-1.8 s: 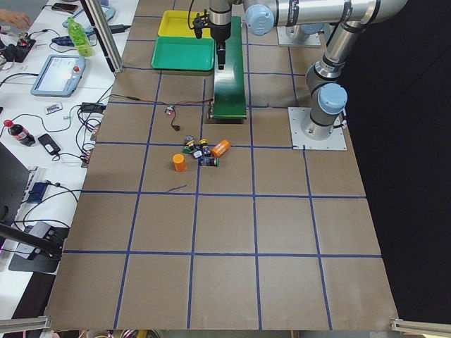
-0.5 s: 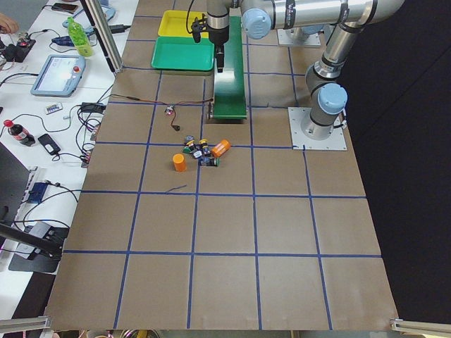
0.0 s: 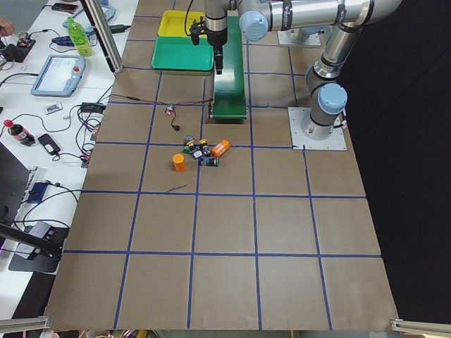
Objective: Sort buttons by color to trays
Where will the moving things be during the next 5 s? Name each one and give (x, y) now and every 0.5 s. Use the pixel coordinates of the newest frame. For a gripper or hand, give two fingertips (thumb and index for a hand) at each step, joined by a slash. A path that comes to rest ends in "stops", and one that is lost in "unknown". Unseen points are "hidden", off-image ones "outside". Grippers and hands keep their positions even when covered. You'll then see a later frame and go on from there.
human hand: (7, 35)/(12, 33) (9, 37)/(15, 35) (12, 39)/(18, 37) (14, 41)/(20, 39) (16, 43)/(23, 43) (18, 44)/(25, 46) stops
robot's left gripper: (219, 75)/(218, 60) (219, 75)/(218, 61) (221, 71)/(220, 57) (221, 71)/(220, 57) (220, 72)/(219, 58) (220, 75)/(218, 61) (206, 97)/(206, 82) (187, 134)/(189, 117) (173, 156)/(176, 139) (173, 164)/(176, 146) (175, 171)/(178, 154)

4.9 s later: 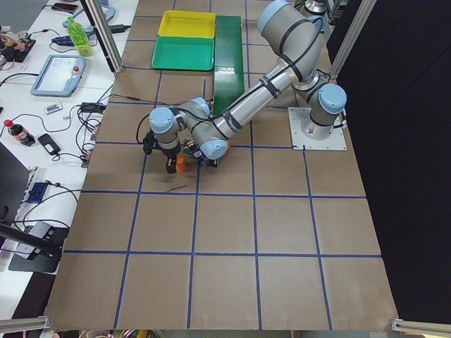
plain orange cylinder: (180, 163) (180, 162) (180, 158) (198, 126) (216, 95) (220, 93) (224, 96) (225, 97) (225, 94) (225, 92) (225, 89)
robot's left gripper: (175, 171)/(178, 153) (176, 169)/(178, 159) (175, 163)/(176, 153) (186, 118)/(187, 109) (212, 96)/(212, 88) (221, 98)/(221, 91) (221, 102)/(221, 95) (222, 103)/(222, 90) (215, 94)/(216, 79) (218, 118)/(221, 101) (220, 136)/(226, 120)

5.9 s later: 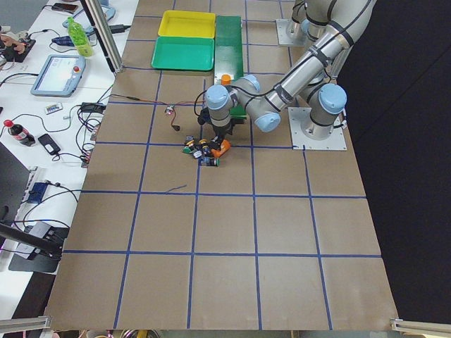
plain orange cylinder: (225, 84) (225, 81) (225, 78) (225, 75) (225, 73) (225, 70) (225, 67) (225, 66) hidden hidden hidden
orange cylinder with white print: (221, 148) (222, 148) (223, 151) (224, 154) (225, 155) (226, 154) (224, 151) (219, 144) (211, 132) (203, 121) (209, 111)
robot's left gripper: (220, 149)/(230, 134) (219, 154)/(230, 140) (219, 154)/(229, 140) (217, 154)/(228, 140) (217, 155)/(228, 141) (219, 156)/(227, 144) (219, 154)/(223, 145) (215, 151)/(216, 142) (211, 147)/(207, 139) (206, 131)/(198, 124) (212, 106)/(203, 102)

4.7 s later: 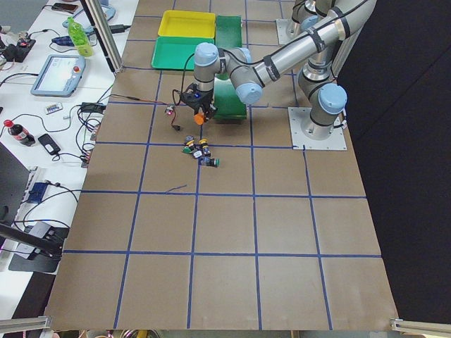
orange cylinder with white print: (201, 117) (213, 108) (223, 100) (225, 98) (226, 95) hidden hidden hidden hidden (227, 82) hidden
green push button with blue-black body: (209, 162) (209, 162) (209, 162) (209, 162) (209, 162) (209, 162) (209, 162) (209, 162) (209, 162) (210, 156) (212, 144)
robot's left gripper: (206, 122)/(197, 116) (218, 104)/(209, 100) (229, 104)/(219, 100) (229, 100)/(213, 93) (216, 107)/(204, 95) (219, 140)/(213, 124) (217, 154)/(217, 137) (214, 160)/(219, 143) (212, 165)/(220, 149) (213, 168)/(218, 156) (212, 162)/(215, 156)

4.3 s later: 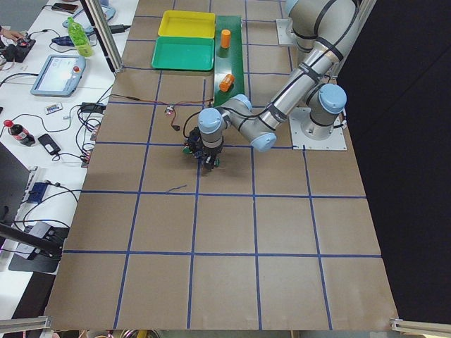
plain orange cylinder: (225, 39) (225, 37) (225, 35) (225, 33) (225, 30) (225, 28) (225, 26) (225, 24) (225, 22) stops
orange cylinder with white print: (227, 82) hidden hidden hidden hidden hidden hidden hidden hidden hidden (228, 60)
green push button with blue-black body: (209, 162) (211, 150) (212, 138) (215, 126) (221, 117) (227, 108) (228, 104) (228, 101) (228, 98) (228, 96) (228, 93)
robot's left gripper: (212, 167)/(219, 152) (213, 165)/(216, 159) (214, 155)/(216, 149) (218, 123)/(219, 118) (226, 109)/(227, 103) (230, 107)/(230, 102) (227, 110)/(228, 95) (208, 116)/(210, 100) (190, 139)/(198, 123) (187, 151)/(198, 136) (189, 151)/(196, 143)

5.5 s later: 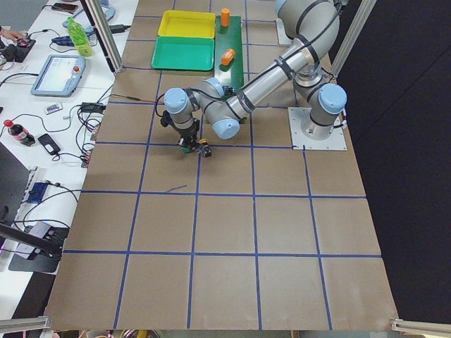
orange cylinder with white print: (228, 57) hidden hidden hidden (228, 46) (228, 45) (228, 43) (228, 41) (228, 39) (228, 37) (228, 35)
green push button with blue-black body: (228, 90) (228, 87) (228, 85) (228, 82) (228, 79) hidden hidden (228, 72) (228, 70) (228, 67) (228, 65)
yellow push button: (194, 144) (205, 130) (216, 116) (227, 102) (226, 104) (224, 103) (224, 101) hidden hidden (225, 91) (225, 88)
robot's left gripper: (191, 146)/(195, 140) (202, 130)/(203, 122) (219, 113)/(218, 106) (226, 107)/(224, 100) (225, 109)/(223, 99) (215, 109)/(212, 93) (195, 125)/(192, 109) (185, 136)/(181, 120) (189, 145)/(183, 130) (191, 148)/(184, 133) (190, 148)/(186, 138)

